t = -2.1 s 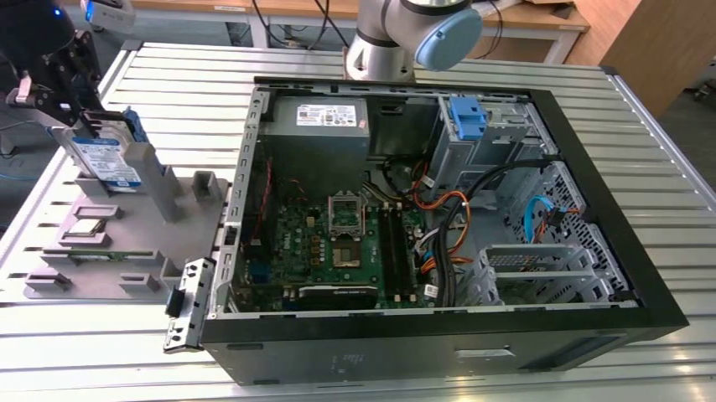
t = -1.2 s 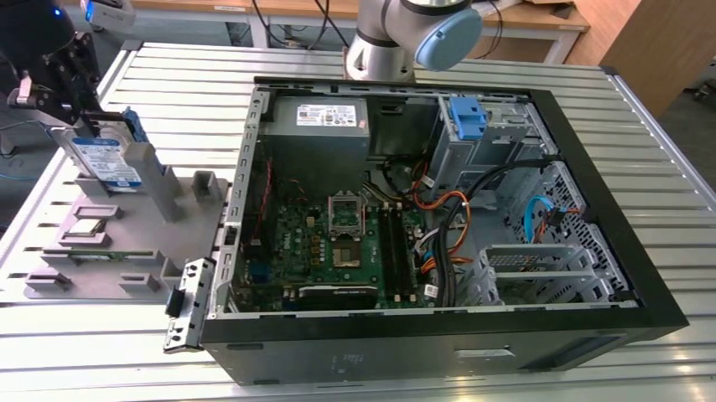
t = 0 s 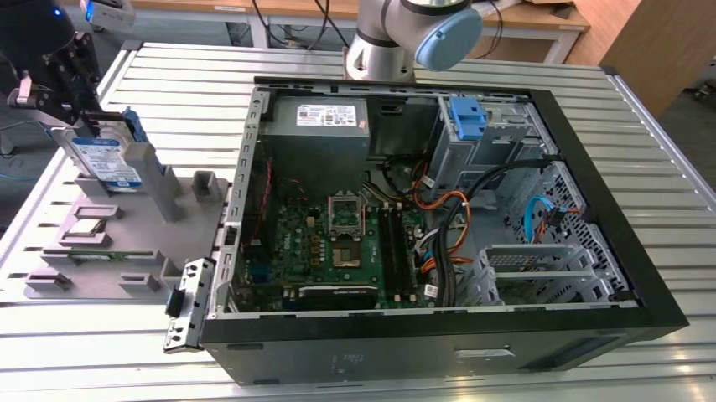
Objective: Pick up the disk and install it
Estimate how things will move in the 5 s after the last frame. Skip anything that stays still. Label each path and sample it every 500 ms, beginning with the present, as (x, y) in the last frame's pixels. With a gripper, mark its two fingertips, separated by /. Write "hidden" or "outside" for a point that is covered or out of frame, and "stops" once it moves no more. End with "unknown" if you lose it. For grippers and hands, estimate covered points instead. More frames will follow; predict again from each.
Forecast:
hard disk in blue caddy: (110, 155) (108, 153) (107, 152) (107, 152) (107, 152) (107, 152) (107, 151) (105, 149) (104, 147) (102, 145) (100, 140)
gripper: (101, 129)/(94, 143) (100, 128)/(93, 142) (99, 126)/(92, 140) (99, 125)/(91, 139) (99, 126)/(91, 140) (99, 126)/(91, 140) (99, 126)/(91, 140) (97, 124)/(90, 138) (95, 121)/(87, 135) (93, 118)/(85, 132) (89, 112)/(81, 126)

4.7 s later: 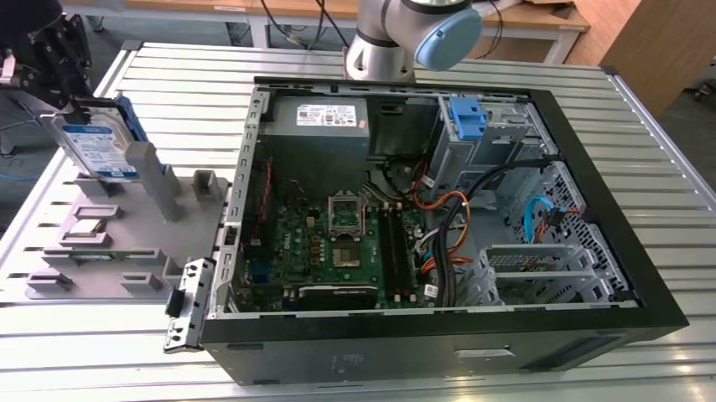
hard disk in blue caddy: (102, 144) (99, 138) (97, 135) (97, 135) (96, 133) (95, 131) (93, 129) (88, 121) (81, 108) (74, 96) (66, 85)
gripper: (92, 116)/(83, 130) (87, 109)/(78, 123) (86, 108)/(78, 122) (86, 108)/(78, 122) (86, 108)/(78, 122) (86, 108)/(78, 122) (84, 105)/(76, 118) (76, 92)/(67, 106) (67, 77)/(57, 91) (57, 62)/(47, 76) (46, 45)/(35, 59)

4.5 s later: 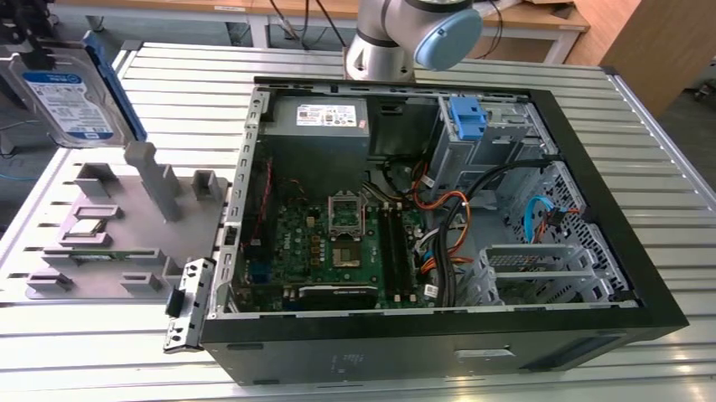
hard disk in blue caddy: (74, 96) (66, 85) (59, 74) (52, 63) (44, 51) (40, 44) (37, 39) (38, 39) (40, 39) stops
gripper: (57, 62)/(47, 76) (46, 45)/(35, 59) (35, 29)/(24, 42) (24, 12)/(12, 25) outside outside outside outside outside stops

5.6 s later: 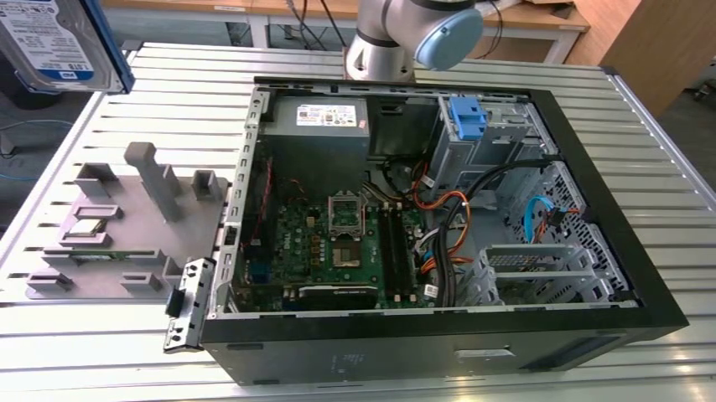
hard disk in blue caddy: (54, 39) (67, 39) (78, 39) (88, 39) (100, 40) (103, 38) (104, 36) (103, 33) (104, 32) (111, 32) (119, 32)

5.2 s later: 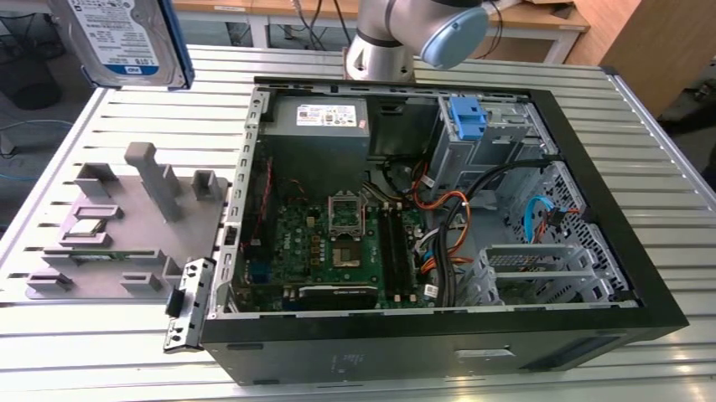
hard disk in blue caddy: (123, 32) (138, 33) (153, 34) (168, 34) (183, 35) (199, 35) (216, 35) (235, 36) (256, 37) (275, 38) (286, 38)

